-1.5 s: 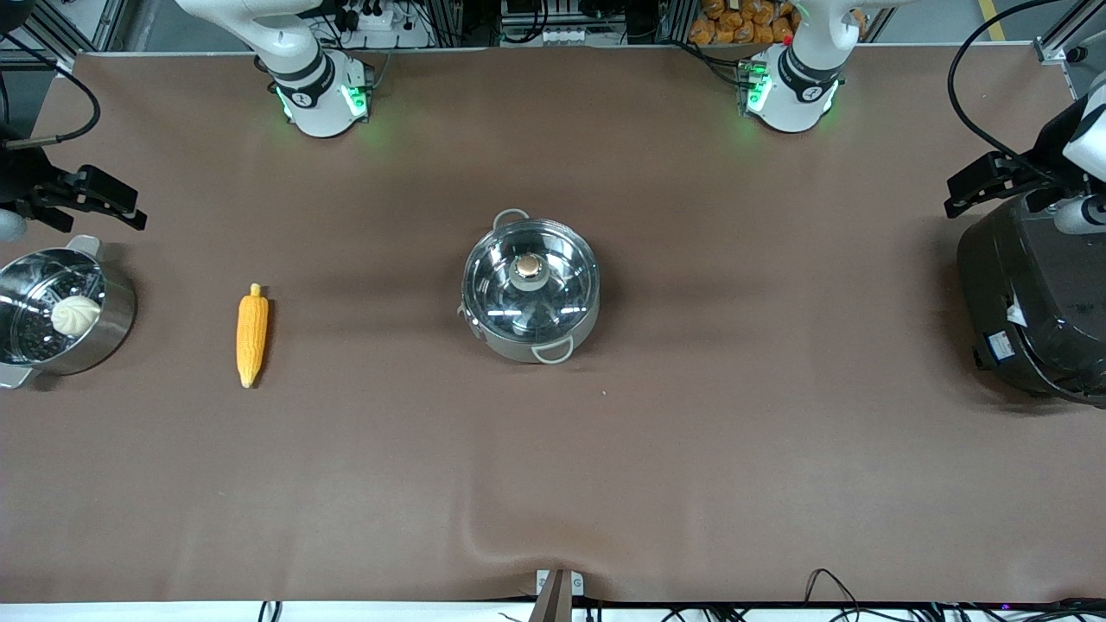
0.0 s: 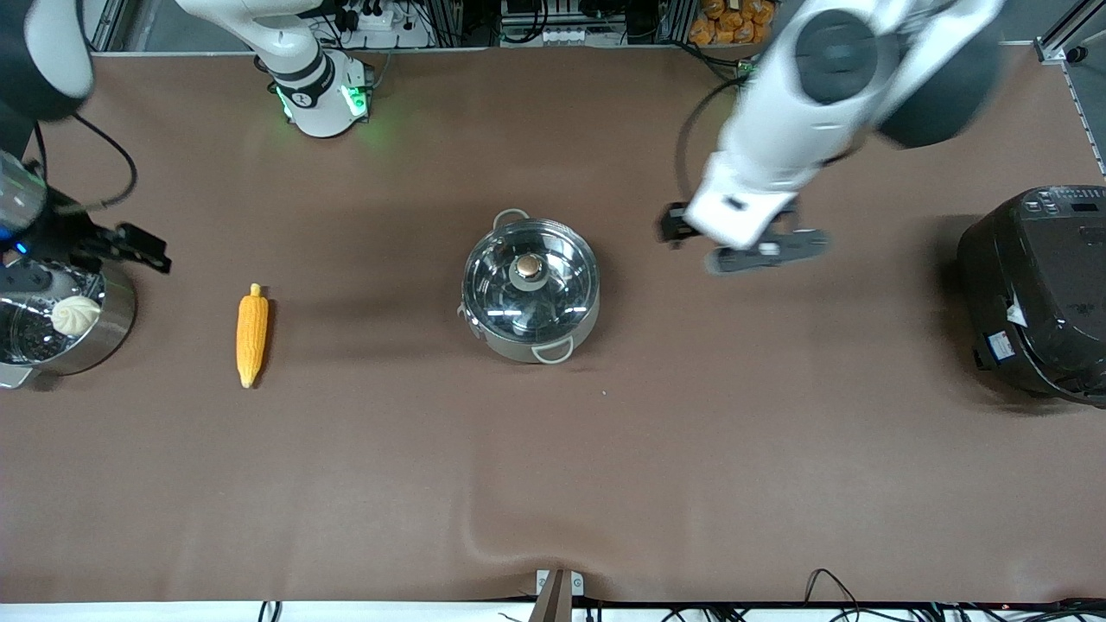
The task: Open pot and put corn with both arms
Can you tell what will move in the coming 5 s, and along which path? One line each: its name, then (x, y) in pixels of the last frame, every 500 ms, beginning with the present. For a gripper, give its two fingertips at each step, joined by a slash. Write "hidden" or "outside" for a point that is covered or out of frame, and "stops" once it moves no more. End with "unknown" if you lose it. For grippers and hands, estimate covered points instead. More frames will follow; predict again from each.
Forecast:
yellow corn cob: (252, 335) (252, 335) (252, 335) (252, 335) (252, 335) (252, 335) (252, 336) (249, 335) (245, 333) (242, 329) (316, 295)
glass pot lid with knob: (531, 278) (531, 278) (531, 278) (531, 278) (531, 278) (531, 278) (531, 278) (531, 278) (533, 278) (538, 278) (677, 289)
robot's left gripper: (673, 244)/(734, 232) (549, 275)/(601, 257) (513, 271)/(562, 252) (513, 277)/(558, 258) (510, 274)/(550, 257) (512, 275)/(550, 259) (513, 276)/(550, 260) (515, 276)/(549, 262) (516, 276)/(540, 266) (520, 267)/(545, 256) (631, 266)/(660, 253)
robot's right gripper: (104, 271)/(167, 270) (151, 348)/(207, 340) (193, 367)/(243, 353) (199, 364)/(245, 349) (215, 355)/(258, 343) (224, 351)/(266, 341) (239, 351)/(265, 343) (243, 355)/(258, 350) (229, 357)/(246, 352) (235, 347)/(252, 342) (283, 316)/(302, 312)

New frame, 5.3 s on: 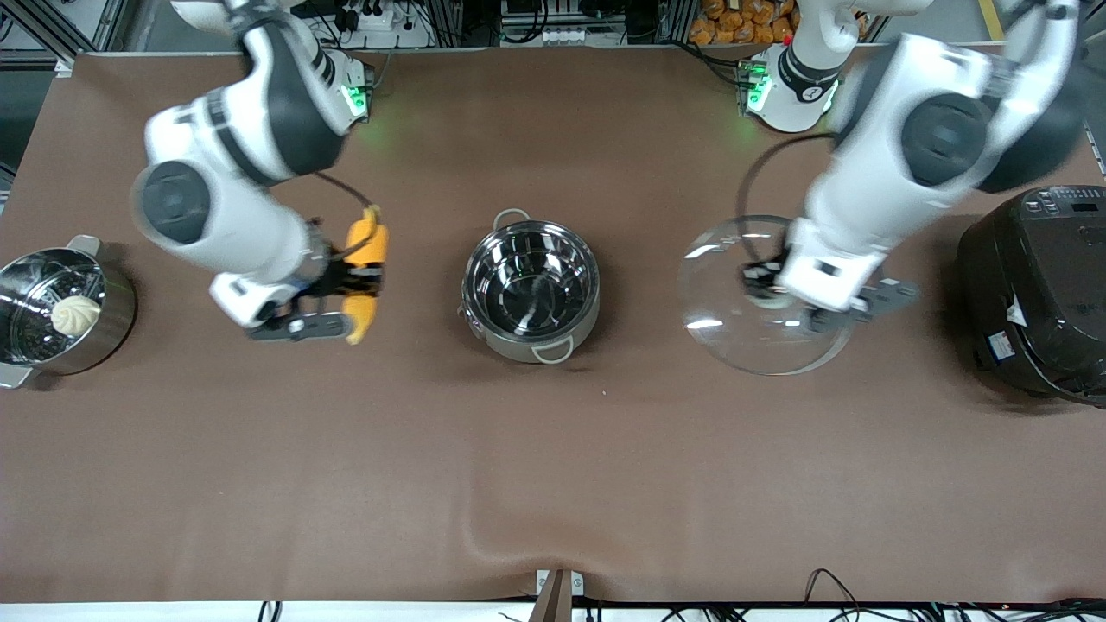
yellow corn cob: (363, 273) (448, 273) (514, 278) (526, 284) stops
glass pot lid with knob: (767, 295) (808, 302) (826, 309) (823, 312) (817, 316) stops
robot's left gripper: (752, 290)/(783, 280) (850, 303)/(878, 296) (820, 306)/(844, 300) (820, 309)/(842, 303) (813, 314)/(834, 308) (807, 314)/(829, 308) (804, 323)/(845, 312) (853, 324)/(902, 312) (913, 289)/(974, 277) (955, 256)/(1022, 245) (966, 238)/(1036, 229)
robot's right gripper: (353, 292)/(373, 290) (448, 281)/(467, 282) (500, 289)/(518, 291) (509, 296)/(531, 299) (495, 294)/(543, 302) (416, 300)/(469, 313) (205, 281)/(266, 283) (107, 263)/(173, 261) (72, 250)/(139, 247) (82, 265)/(149, 262) (92, 264)/(157, 260)

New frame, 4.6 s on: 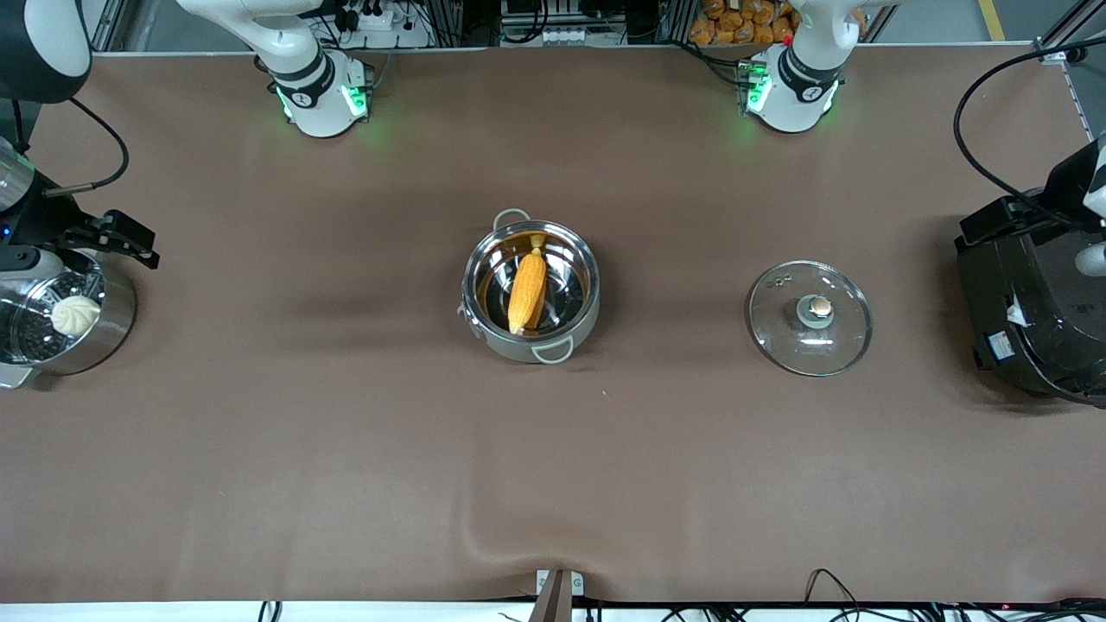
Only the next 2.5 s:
robot's left gripper: (961, 250)/(1030, 240) (967, 234)/(1038, 225) (969, 226)/(1040, 217) (968, 214)/(1041, 206) (963, 204)/(1036, 197) (955, 204)/(1028, 198)
robot's right gripper: (88, 267)/(153, 263) (92, 261)/(157, 257) (92, 248)/(157, 243) (79, 231)/(146, 227) stops

